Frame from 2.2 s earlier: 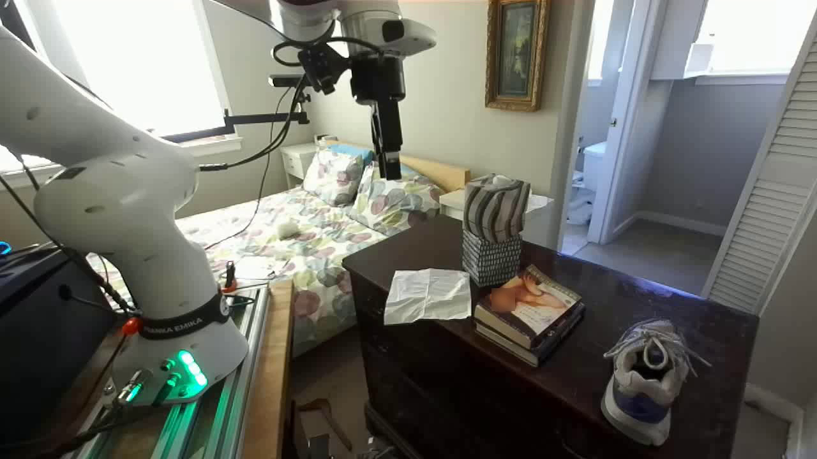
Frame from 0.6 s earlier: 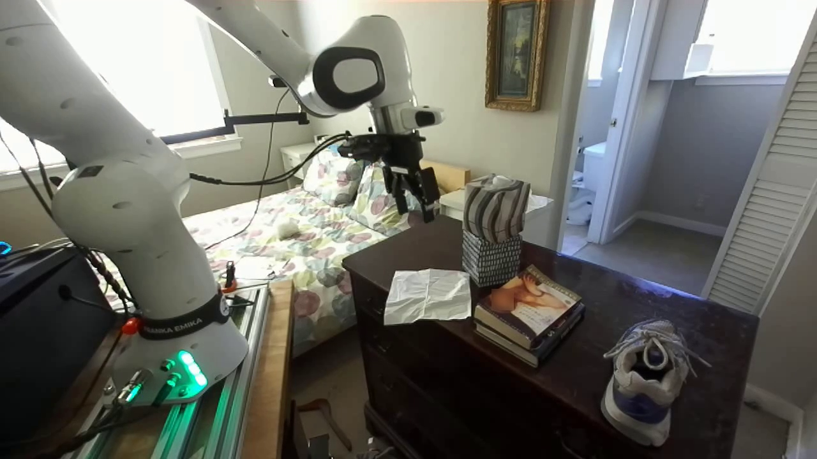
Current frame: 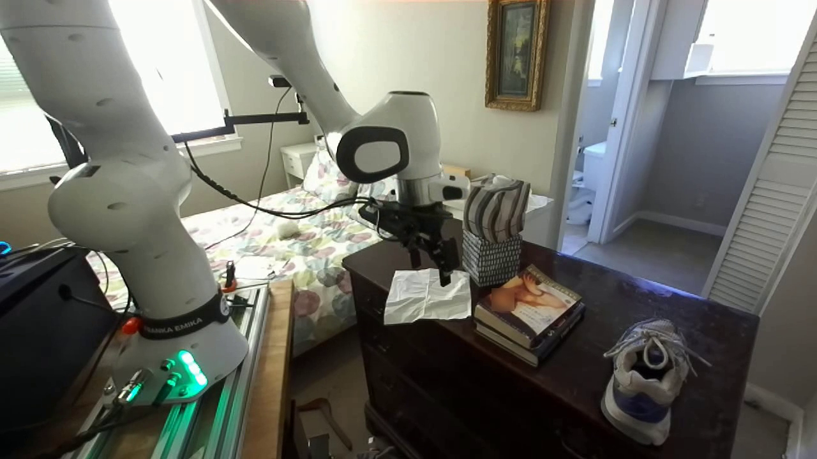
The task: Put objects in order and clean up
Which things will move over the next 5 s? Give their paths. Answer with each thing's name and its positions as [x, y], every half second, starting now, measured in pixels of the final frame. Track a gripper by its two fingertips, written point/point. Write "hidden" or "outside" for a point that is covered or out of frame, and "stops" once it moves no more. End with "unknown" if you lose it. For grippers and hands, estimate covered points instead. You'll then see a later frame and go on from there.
book with orange portrait cover: [527, 307] [527, 307] [527, 307] [527, 307] [527, 307] [527, 307] [535, 304] [550, 298] [564, 293] [574, 289] [578, 287]
book with dark cover: [530, 326] [530, 326] [530, 326] [530, 326] [530, 326] [530, 326] [538, 323] [553, 317] [567, 310] [576, 306] [581, 304]
gripper: [445, 283]/[418, 268] [457, 327]/[431, 305] [468, 341]/[442, 317] [474, 331]/[445, 311] [476, 337]/[446, 318] [498, 355]/[466, 334] [521, 357]/[488, 338] [541, 348]/[506, 330] [558, 342]/[522, 325] [573, 336]/[536, 321] [577, 327]/[541, 313]

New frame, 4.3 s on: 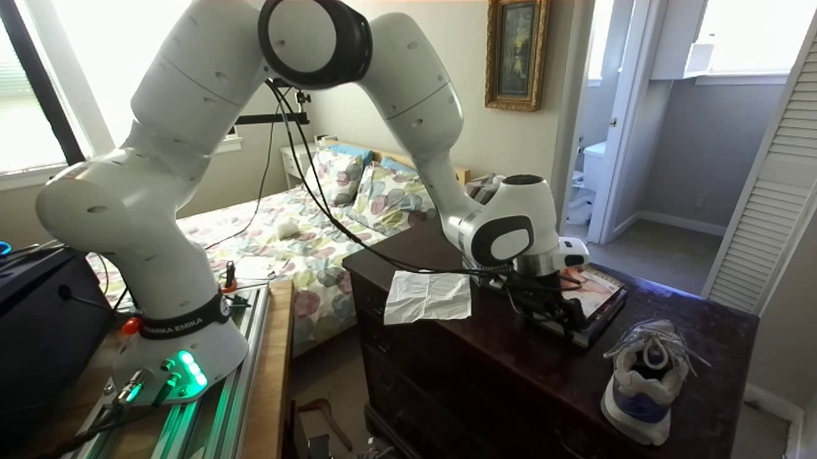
gray and blue sneaker: [646, 381] [646, 381] [646, 381] [646, 381] [646, 381] [646, 381] [646, 381] [647, 382] [646, 384] [663, 396] [650, 399]
gripper: [567, 339]/[531, 323] [576, 332]/[540, 317] [570, 319]/[535, 305] [569, 326]/[532, 312] [606, 361]/[561, 343] [622, 365]/[575, 347] [622, 370]/[575, 351] [633, 367]/[584, 350] [633, 379]/[593, 365] [631, 386]/[616, 379] [611, 389]/[605, 386]

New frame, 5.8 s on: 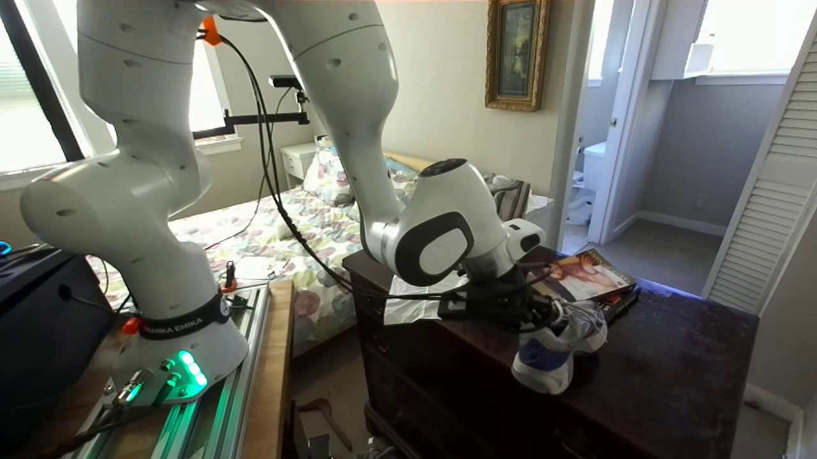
gray and blue sneaker: [557, 344] [539, 337] [522, 324] [526, 328] [532, 331] [534, 333] [534, 334] [534, 335] [539, 334] stops
gripper: [531, 340]/[525, 339] [517, 340]/[511, 341] [501, 326]/[496, 328] [512, 337]/[507, 339] [525, 340]/[520, 343] [526, 338]/[522, 341] [529, 341]/[525, 343] [531, 349]/[528, 352] [544, 347]/[542, 351] [559, 344]/[549, 359] [572, 320]/[554, 352]

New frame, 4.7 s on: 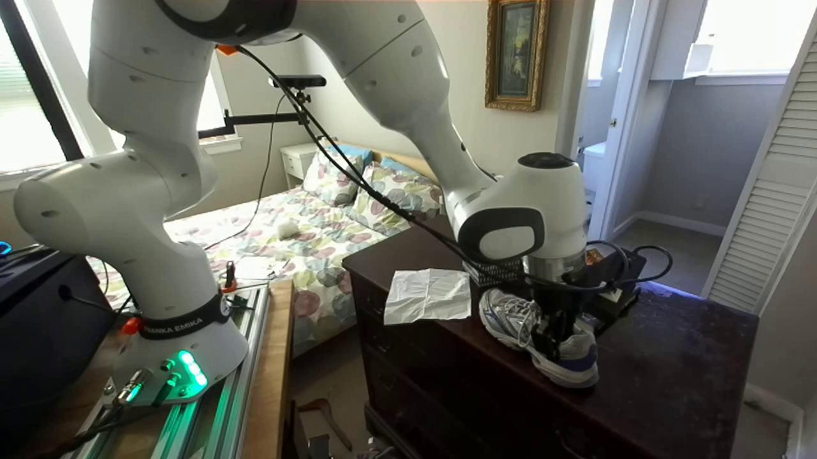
gripper: [566, 340]/[554, 360] [570, 310]/[550, 344] [562, 302]/[534, 333] [517, 285]/[485, 308] [491, 272]/[455, 285] [490, 272]/[454, 285] [474, 276]/[439, 286] [466, 281]/[432, 289] [461, 288]/[429, 296] [457, 292]/[435, 298] [450, 292]/[446, 294]

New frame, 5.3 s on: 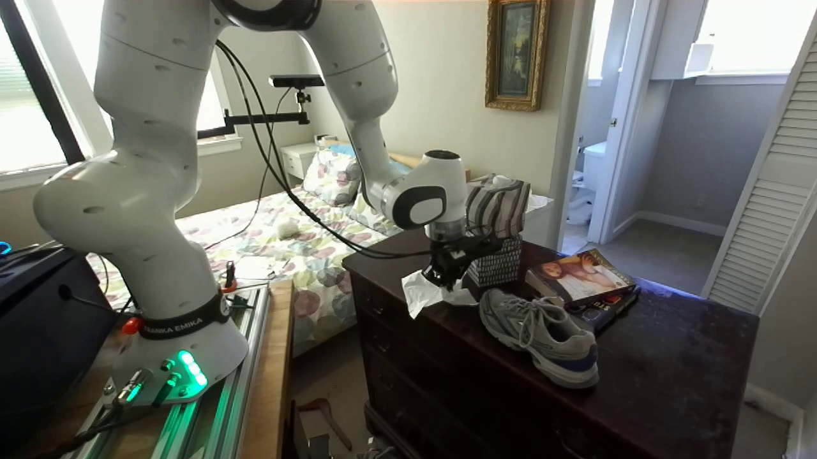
gray and blue sneaker: [541, 338] [541, 338] [541, 338] [541, 338] [539, 339] [535, 339] [535, 349] [542, 357] stops
white tissue: [434, 289] [444, 290] [456, 292] [479, 302] [482, 302] [485, 302] [497, 306] [504, 317] [501, 316] [497, 314] [493, 312]
gripper: [448, 295]/[448, 295] [452, 289]/[452, 289] [473, 287]/[473, 287] [494, 299]/[493, 299] [514, 313]/[514, 313] [497, 304]/[496, 304] [508, 308]/[507, 308] [517, 318]/[517, 318] [504, 312]/[503, 312] [513, 323]/[513, 323] [503, 312]/[503, 312]

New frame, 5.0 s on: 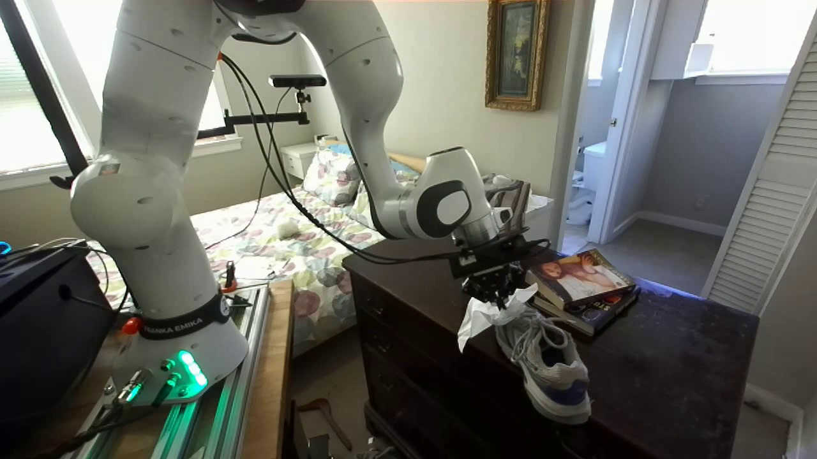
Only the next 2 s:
white tissue: [493, 312] [488, 307] [474, 295] [461, 291] [451, 302]
gripper: [503, 312]/[503, 312] [501, 310]/[500, 311] [489, 293]/[488, 293] [475, 285]/[463, 287] [489, 284]/[457, 282]

